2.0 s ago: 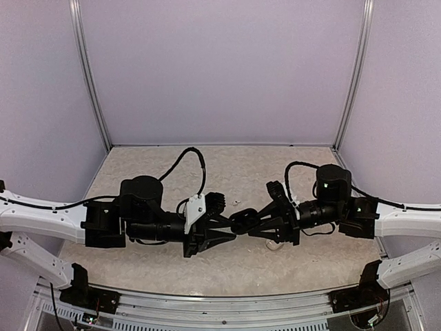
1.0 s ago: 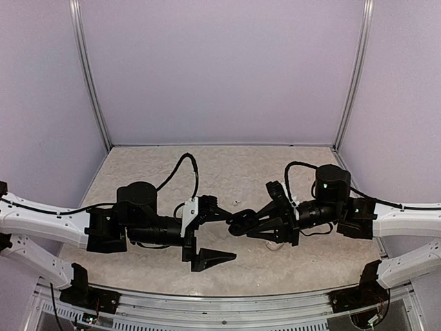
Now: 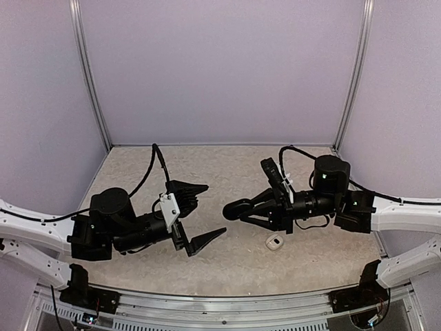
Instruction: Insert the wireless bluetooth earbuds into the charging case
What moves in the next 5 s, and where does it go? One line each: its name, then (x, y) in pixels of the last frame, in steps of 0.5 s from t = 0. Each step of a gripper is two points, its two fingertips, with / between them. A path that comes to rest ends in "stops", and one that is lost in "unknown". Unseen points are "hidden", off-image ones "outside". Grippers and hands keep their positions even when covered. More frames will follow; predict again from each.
black charging case: (238, 210) (233, 210) (229, 214) (224, 205) (182, 167) (170, 177) (171, 183) stops
white charging case: (274, 242) (274, 242) (274, 242) (274, 242) (274, 242) (274, 242) (274, 242) (274, 242) (274, 242) (272, 243) (258, 211)
robot's left gripper: (207, 188)/(225, 230) (222, 200)/(234, 233) (228, 208)/(235, 225) (221, 200)/(228, 213) (175, 168)/(184, 170) (165, 178)/(174, 178) (167, 187)/(175, 187) (163, 186)/(182, 185) (156, 152)/(181, 154) (135, 141)/(161, 139) (154, 164)/(177, 168)
robot's right gripper: (241, 217)/(240, 211) (234, 217)/(234, 212) (232, 222)/(232, 218) (243, 213)/(244, 199) (265, 202)/(272, 187) (267, 210)/(276, 198) (269, 227)/(281, 218) (271, 240)/(286, 231) (268, 246)/(283, 235) (266, 248)/(277, 238) (253, 229)/(264, 221)

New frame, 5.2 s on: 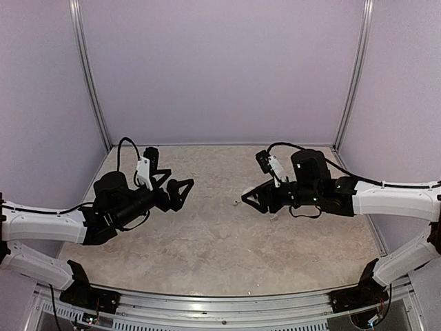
white charging case: (250, 195) (245, 178) (239, 181) (238, 183) (231, 186) (215, 193) (219, 206) (224, 214) stops
robot's left gripper: (170, 171)/(192, 181) (216, 189)/(237, 205) (227, 184)/(246, 197) (230, 183)/(245, 193) (232, 186)/(240, 191) (213, 195)/(217, 202) (221, 215)/(222, 224) (224, 216)/(225, 225) (223, 215)/(226, 229) (226, 214)/(229, 226) (225, 213)/(229, 226)
robot's right gripper: (243, 198)/(254, 192) (236, 180)/(245, 177) (233, 182)/(242, 179) (230, 184)/(239, 182) (229, 187)/(241, 184) (244, 197)/(248, 177) (237, 218)/(234, 199) (232, 222)/(229, 212) (232, 222)/(230, 215) stops

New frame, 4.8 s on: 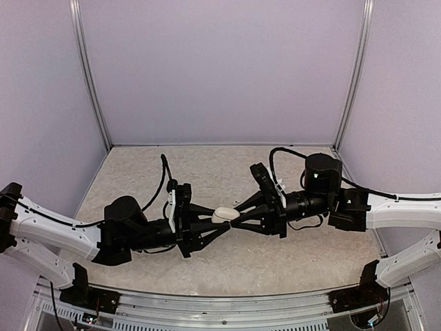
white charging case: (225, 217) (226, 216) (226, 217) (225, 221) (220, 225) (201, 214) (197, 211) stops
robot's left gripper: (226, 214)/(229, 225) (226, 215)/(229, 224) (227, 217)/(229, 226) (227, 225)/(229, 234) (219, 229)/(221, 238) (199, 216)/(201, 224) (198, 215)/(199, 222) stops
robot's right gripper: (232, 223)/(231, 216) (232, 222)/(231, 215) (233, 222)/(231, 208) (235, 211)/(235, 198) (241, 205)/(243, 186) (251, 195)/(259, 185) (249, 200)/(257, 194) (235, 199)/(242, 191) (231, 209)/(236, 201) (230, 210)/(235, 201) (225, 207)/(228, 202)

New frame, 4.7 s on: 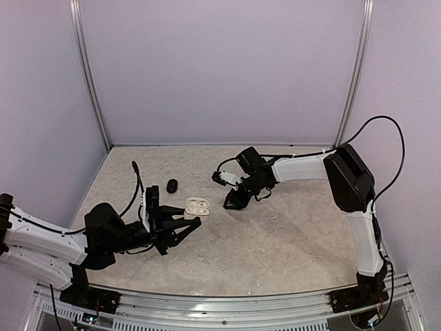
white charging case: (196, 209) (196, 209) (195, 208) (194, 207) (192, 208) (191, 210) (188, 209) (181, 205) (181, 193) (181, 186) (180, 183)
white earbud: (229, 204) (233, 210) hidden (255, 249) (251, 245) (250, 244) (244, 233) (239, 187) (218, 175) (197, 175) (186, 176)
robot's left gripper: (197, 213)/(199, 220) (197, 213)/(199, 221) (196, 212)/(198, 219) (195, 210)/(197, 218) (192, 212)/(194, 219) (192, 213)/(194, 220) (189, 212)/(191, 220) (182, 207)/(185, 215) (181, 195)/(186, 203) (182, 188)/(188, 194) (183, 186)/(190, 193)
robot's right gripper: (225, 208)/(230, 201) (227, 211)/(230, 206) (243, 235)/(245, 233) (254, 253)/(260, 246) (249, 248)/(254, 243) (248, 248)/(251, 245) (242, 236)/(245, 233) (237, 190)/(239, 186) (218, 178)/(220, 173) (192, 185)/(194, 181) (184, 178)/(187, 174)

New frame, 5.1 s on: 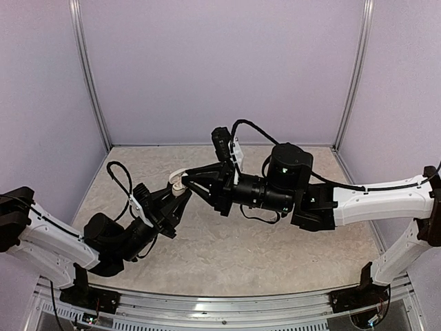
white earbud: (184, 176) (181, 176) (178, 175) (179, 177) (179, 178) (178, 180) hidden hidden hidden hidden (178, 185)
robot's right gripper: (183, 179)/(186, 175) (180, 178)/(183, 174) (177, 178)/(180, 175) (178, 179)/(181, 176) (178, 180)/(182, 177) (177, 182)/(183, 177) (177, 183)/(183, 177) (182, 180)/(189, 175) (181, 182)/(188, 176) (181, 184)/(187, 178) (188, 188)/(199, 176)

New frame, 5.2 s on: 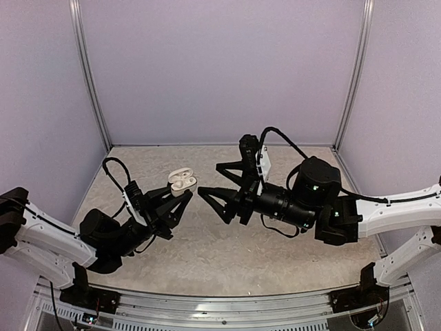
white charging case: (183, 182) (183, 186) (184, 190) (184, 191) (183, 191) (182, 191) (182, 190) (173, 188) stops
white earbud: (178, 185) (179, 189) (179, 192) (179, 194) (178, 193) (177, 193) (177, 192) (168, 190) stops
white earbud: (274, 218) (274, 218) (274, 218) (274, 218) hidden hidden hidden (247, 256) hidden hidden hidden
robot's left gripper: (184, 185)/(190, 192) (185, 192)/(190, 200) (186, 192)/(190, 200) (185, 194)/(190, 202) (184, 194)/(189, 202) (183, 193)/(188, 201) (183, 193)/(188, 201) (175, 190)/(179, 198) stops
robot's right gripper: (199, 190)/(217, 168) (248, 170)/(269, 158) (270, 206)/(287, 204) (273, 210)/(282, 210) (272, 213)/(282, 213) (272, 216)/(279, 215) (269, 220)/(272, 219) (244, 256)/(247, 253) (243, 267)/(247, 261) stops

